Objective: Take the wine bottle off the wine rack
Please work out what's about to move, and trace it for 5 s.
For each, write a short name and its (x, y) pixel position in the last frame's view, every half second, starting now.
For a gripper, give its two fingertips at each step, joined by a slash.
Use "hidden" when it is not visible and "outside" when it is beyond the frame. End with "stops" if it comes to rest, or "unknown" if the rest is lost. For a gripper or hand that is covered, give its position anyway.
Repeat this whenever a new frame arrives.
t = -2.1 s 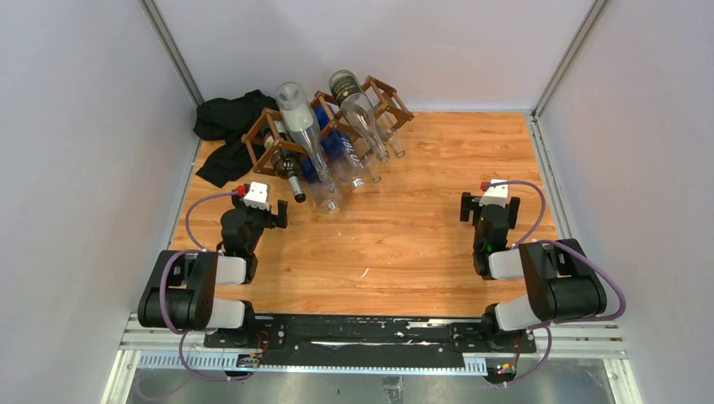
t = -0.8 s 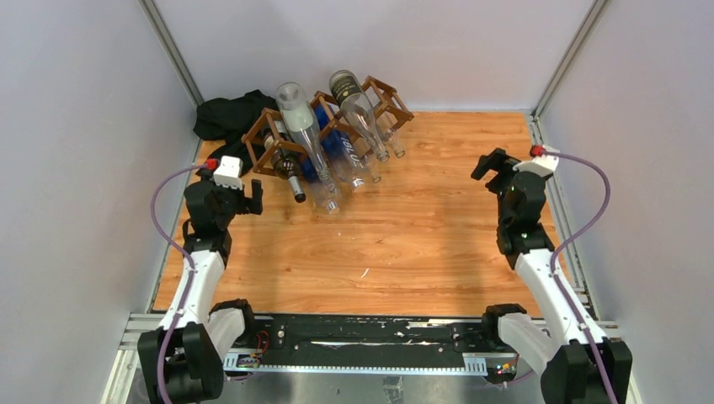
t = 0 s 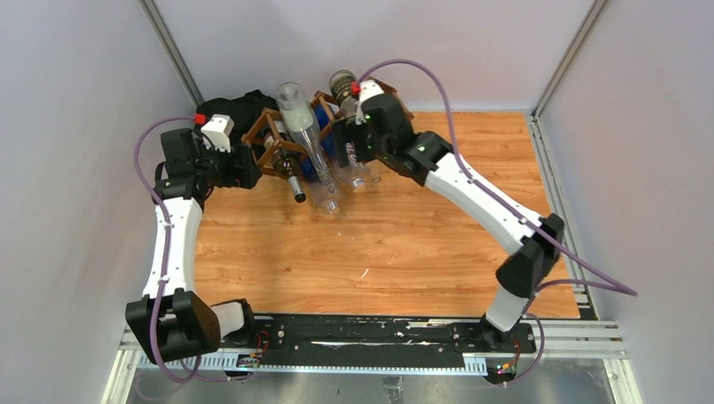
clear bottle with pale label: (305, 131) (305, 131) (303, 131) (304, 128) (305, 127) (312, 134) (319, 139) (325, 157) (334, 192) (342, 228) (344, 235)
robot's left gripper: (231, 167)/(261, 172) (238, 172)/(266, 177) (244, 173)/(271, 178) (247, 173)/(273, 179) (246, 169)/(272, 177) (245, 162)/(271, 175) (254, 145)/(276, 175) (286, 147)/(295, 187) (311, 171)/(307, 207) (320, 196)/(314, 231) (318, 201)/(315, 235)
robot's right gripper: (336, 151)/(368, 140) (307, 170)/(332, 158) (305, 171)/(326, 162) (309, 163)/(320, 160) (305, 164)/(315, 165) (316, 168)/(324, 171) (325, 174)/(332, 178) (345, 195)/(352, 197) (350, 238)/(357, 239) (360, 262)/(369, 260) (361, 273)/(370, 268)

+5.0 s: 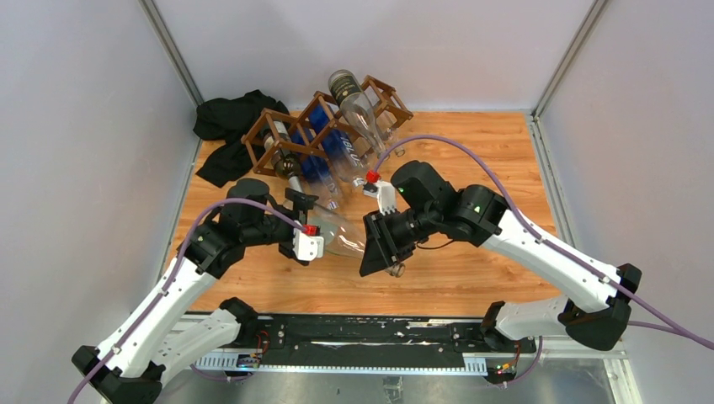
clear bottle with pale label: (344, 235) (344, 231) (346, 216) (340, 198) (333, 185) (325, 178) (322, 178) (328, 177) (354, 175) (402, 181) (438, 172)
robot's left gripper: (318, 199)/(315, 236) (321, 195)/(319, 230) (312, 187)/(318, 219) (301, 174)/(315, 203) (289, 160)/(312, 190) (288, 159)/(314, 190) (287, 158)/(313, 190) (295, 167)/(319, 200) (305, 171)/(323, 209) (298, 177)/(316, 211) (283, 160)/(308, 185)
robot's right gripper: (361, 273)/(370, 268) (364, 269)/(377, 256) (371, 242)/(392, 218) (403, 210)/(431, 187) (380, 213)/(404, 188) (344, 180)/(359, 161) (337, 169)/(350, 153) (335, 152)/(345, 142) (346, 151)/(359, 143) (397, 158)/(411, 152) (444, 133)/(459, 132)

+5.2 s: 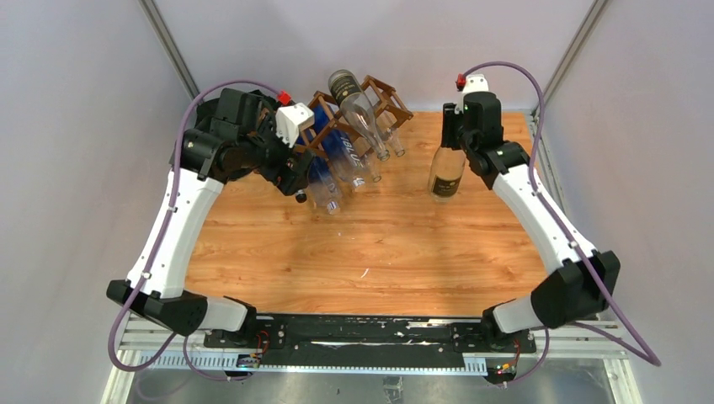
clear bottle with pale label: (447, 166) (441, 143) (436, 135) stops
robot's left gripper: (283, 159)/(308, 183) (286, 155)/(311, 178) (288, 154)/(313, 177) (286, 155)/(310, 179) (282, 158)/(307, 183) (280, 161)/(304, 187) (280, 162)/(303, 189) (279, 165)/(301, 194) (278, 168)/(300, 198) (278, 169)/(299, 200) (280, 178)/(298, 211)
robot's right gripper: (446, 129)/(460, 128) (441, 107)/(454, 107) (435, 102)/(447, 102) (430, 90)/(460, 90) (432, 75)/(466, 79) (366, 129)/(392, 128) (355, 144)/(378, 143) (355, 150)/(373, 151) (350, 148)/(371, 149) (355, 145)/(364, 147) (361, 155)/(369, 157)

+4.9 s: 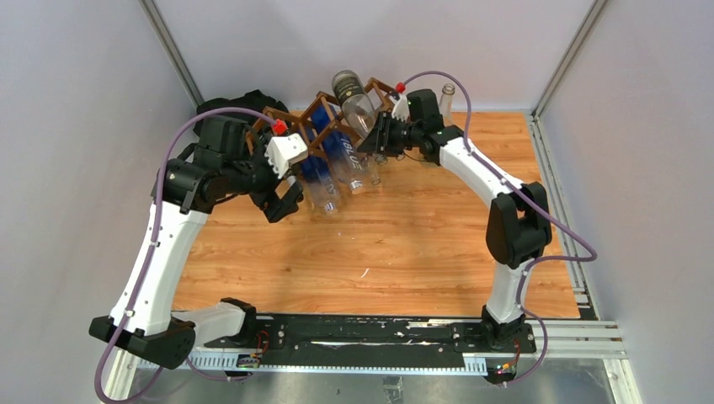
clear bottle with black label: (358, 113) (369, 133) (383, 142) (374, 185) (373, 209) (369, 226) (367, 226) (364, 223) (359, 211) (354, 199) (363, 205)
robot's left gripper: (279, 176)/(299, 207) (281, 185)/(292, 223) (287, 169)/(297, 210) (322, 174)/(325, 211) (346, 182)/(344, 213) (346, 179)/(344, 209) (345, 179)/(344, 207) (329, 173)/(337, 201) (328, 187)/(346, 220) (335, 213)/(350, 244) (336, 208)/(353, 242)
robot's right gripper: (358, 150)/(367, 152) (369, 171)/(376, 174) (384, 190)/(390, 192) (387, 240)/(393, 241) (387, 249)/(393, 251) (380, 269)/(387, 268) (384, 268)/(399, 257) (404, 229)/(424, 210) (398, 190)/(420, 167) (359, 174)/(379, 157) (359, 163)/(367, 157)

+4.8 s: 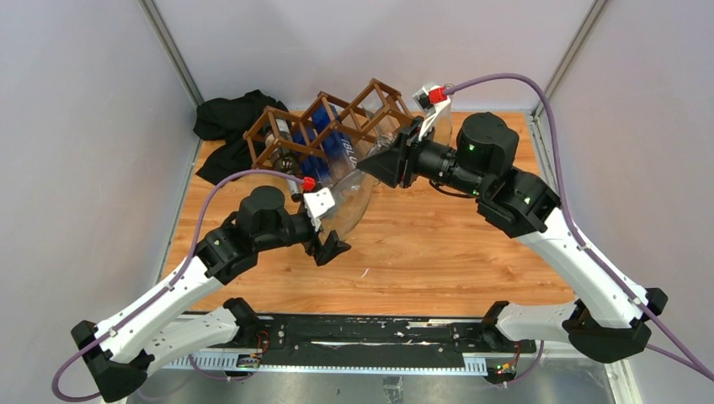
clear bottle with black label: (354, 196) (373, 215) (427, 183) (450, 163) (467, 147) (465, 140) (464, 134) stops
robot's left gripper: (337, 213)/(352, 244) (337, 194)/(353, 229) (316, 186)/(333, 215) (289, 151)/(314, 177) (285, 153)/(310, 177) (286, 157)/(310, 181) (287, 157)/(310, 181) (266, 148)/(293, 167) (231, 151)/(260, 161) (235, 172)/(262, 180) (249, 168)/(272, 172)
robot's right gripper: (360, 162)/(366, 157) (373, 175)/(382, 169) (429, 146)/(441, 143) (463, 123)/(474, 124) (478, 108)/(489, 110) (473, 98)/(484, 99) (470, 97)/(483, 98) (469, 72)/(502, 78) (352, 107)/(387, 100) (282, 164)/(313, 151) (284, 176)/(309, 168)

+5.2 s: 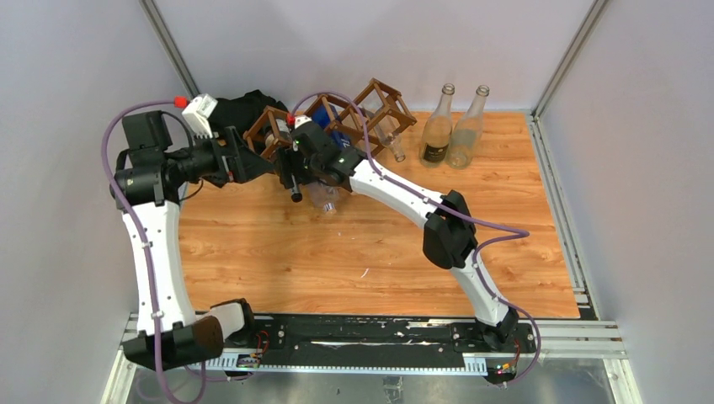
dark wine bottle: (283, 161) (283, 161) (284, 161) (286, 169) (292, 176) (299, 186) (303, 208) (314, 232) (320, 243) (320, 243) (321, 223)
robot's left gripper: (251, 162)/(273, 164) (252, 155)/(273, 161) (255, 155)/(273, 159) (256, 148)/(273, 153) (257, 148)/(274, 154) (260, 161)/(278, 163) (253, 178)/(275, 192) (267, 198)/(281, 230) (296, 225)/(294, 262) (299, 232)/(295, 263) (303, 217)/(305, 249)
robot's right gripper: (283, 180)/(304, 173) (284, 185)/(295, 182) (285, 184)/(295, 182) (290, 195)/(299, 194) (296, 198)/(305, 197) (312, 202)/(321, 202) (330, 222)/(338, 221) (342, 240)/(350, 239) (342, 251)/(349, 249) (341, 251)/(347, 248) (347, 229)/(365, 215)

